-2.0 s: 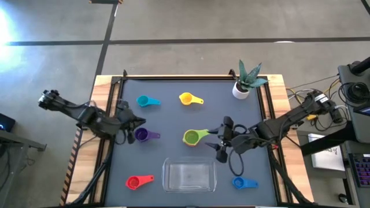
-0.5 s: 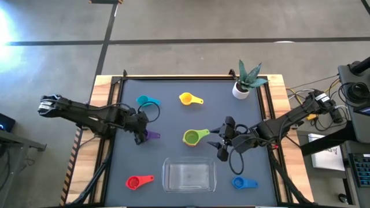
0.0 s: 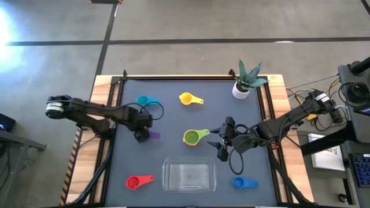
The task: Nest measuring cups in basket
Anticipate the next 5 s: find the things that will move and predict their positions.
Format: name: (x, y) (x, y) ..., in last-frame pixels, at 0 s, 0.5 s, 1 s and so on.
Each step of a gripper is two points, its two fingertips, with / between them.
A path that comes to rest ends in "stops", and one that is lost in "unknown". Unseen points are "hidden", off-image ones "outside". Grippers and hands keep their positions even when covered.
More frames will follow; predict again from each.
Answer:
purple measuring cup: (146, 135) (149, 137) (165, 137) (181, 137) (197, 137) (194, 136) stops
robot's left gripper: (139, 126)/(143, 132) (142, 132)/(143, 132) (168, 124)/(168, 124) (187, 133)/(187, 133) (189, 134)/(189, 134) (186, 132)/(186, 132) (185, 132)/(187, 134) (187, 110)/(190, 116) (192, 91)/(193, 95) (188, 92)/(188, 96) (180, 96)/(180, 102)
robot's right gripper: (208, 142)/(210, 132) (208, 142)/(210, 133) (214, 139)/(217, 130) (224, 137)/(227, 128) (225, 138)/(227, 129) (224, 138)/(227, 129) (224, 138)/(227, 129) (225, 139)/(227, 129) (226, 137)/(229, 127) (232, 131)/(235, 122) (235, 127)/(237, 118)

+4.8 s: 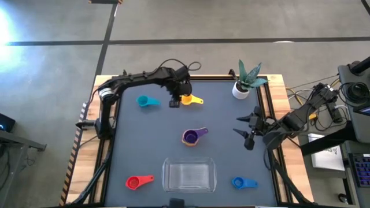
yellow measuring cup: (190, 99) (190, 99) (190, 99) hidden hidden (194, 128) (194, 130) (192, 135) stops
robot's left gripper: (182, 96)/(181, 100) (183, 94)/(182, 102) (182, 99)/(181, 105) (183, 99)/(183, 99) (195, 127)/(195, 127) (194, 139)/(194, 139) (190, 141)/(190, 141) (189, 143)/(189, 144) (187, 140)/(185, 146) (182, 137)/(180, 145) (156, 107)/(158, 113)

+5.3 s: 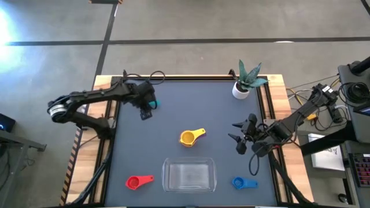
teal measuring cup: (147, 101) (146, 100) (156, 104) (168, 109) (189, 126) (195, 134) (193, 133) (192, 133) (193, 132) hidden hidden
robot's left gripper: (148, 103)/(151, 109) (143, 99)/(145, 105) (145, 104)/(145, 104) (167, 116)/(167, 116) (190, 133)/(190, 134) (193, 141)/(193, 141) (190, 140)/(190, 140) (190, 141)/(190, 141) (191, 139)/(192, 139) (191, 141)/(194, 143) (191, 139)/(194, 146)

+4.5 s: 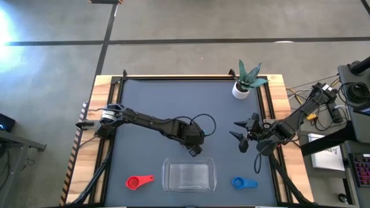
red measuring cup: (139, 181) (139, 181) (139, 181) (139, 181) (139, 181) (139, 181) (138, 176) (152, 148) (167, 139) (180, 138) (192, 137)
robot's left gripper: (192, 141)/(193, 143) (192, 138)/(195, 145) (162, 148)/(164, 155) (132, 164)/(134, 171) (132, 174)/(134, 181) (131, 173)/(132, 180) (132, 171)/(132, 171) (149, 142)/(149, 142) (167, 130)/(167, 130) (183, 132)/(183, 132) (187, 133)/(187, 133)

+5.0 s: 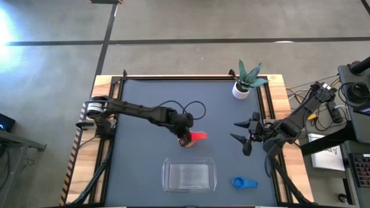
blue measuring cup: (244, 183) (244, 183) (244, 183) (244, 183) (244, 183) (244, 183) (239, 174) (230, 159) (220, 144) (194, 139) (191, 140)
robot's left gripper: (187, 133)/(187, 133) (186, 131)/(188, 134) (177, 125)/(180, 131) (169, 134)/(169, 138) (172, 137)/(172, 140) (172, 136)/(172, 140) (168, 137)/(168, 140) (161, 130)/(161, 133) (157, 126)/(157, 130) stops
robot's right gripper: (231, 134)/(234, 125) (231, 139)/(233, 130) (231, 158)/(231, 148) (246, 187)/(246, 176) (249, 193)/(250, 180) (250, 191)/(251, 178) (250, 186)/(250, 180) (248, 176)/(249, 171) (222, 149)/(224, 144) (198, 142)/(199, 137) (196, 144)/(197, 138)

